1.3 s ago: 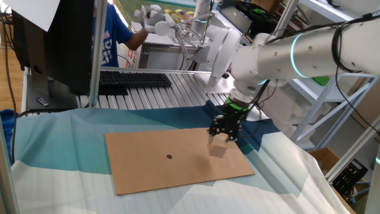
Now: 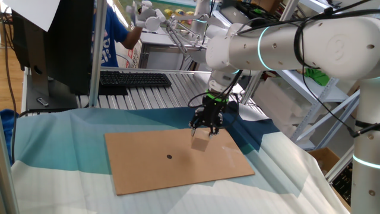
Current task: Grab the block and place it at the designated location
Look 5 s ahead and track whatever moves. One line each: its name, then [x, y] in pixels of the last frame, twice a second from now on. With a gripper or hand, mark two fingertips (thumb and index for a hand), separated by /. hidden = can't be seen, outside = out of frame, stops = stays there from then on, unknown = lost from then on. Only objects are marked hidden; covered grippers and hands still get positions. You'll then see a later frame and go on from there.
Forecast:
wooden block: [201, 140] [201, 140] [202, 140] [202, 140] [194, 138] [184, 137] [175, 136] [172, 138] [172, 141] [172, 143] [171, 146]
robot gripper: [192, 136]/[210, 140] [193, 137]/[210, 139] [193, 137]/[210, 138] [194, 137]/[210, 137] [185, 135]/[202, 136] [175, 133]/[192, 135] [166, 132]/[183, 135] [164, 135]/[181, 137] [164, 138]/[181, 140] [164, 140]/[181, 143] [163, 143]/[180, 146]
human hand on the right: [136, 17]/[140, 9] [144, 19]/[149, 12] [153, 20]/[159, 14] [159, 21]/[166, 17] [152, 19]/[158, 13] [146, 17]/[151, 11] [142, 17]/[147, 11] [140, 19]/[146, 13] [140, 21]/[146, 15] [139, 22]/[146, 17] [139, 24]/[145, 19]

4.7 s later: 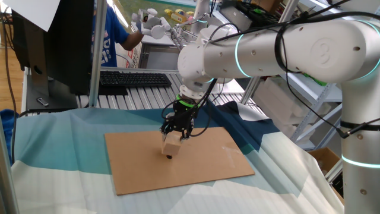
robot gripper: [163, 141]/[180, 144] [163, 144]/[180, 147] [163, 145]/[180, 148] [162, 145]/[179, 149] [162, 146]/[179, 149] [162, 146]/[179, 149] [162, 146]/[179, 149] [161, 145]/[180, 149] [159, 144]/[181, 150] [161, 140]/[184, 146] [167, 133]/[189, 139]
human hand on the right: [139, 23]/[145, 18] [138, 25]/[145, 20] [138, 26]/[145, 21] [138, 26]/[144, 21] [138, 27]/[144, 21] [138, 27]/[144, 21] [138, 27]/[144, 21] [138, 27]/[144, 21] [138, 27]/[144, 21] [140, 23]/[146, 17] [145, 16]/[150, 9]

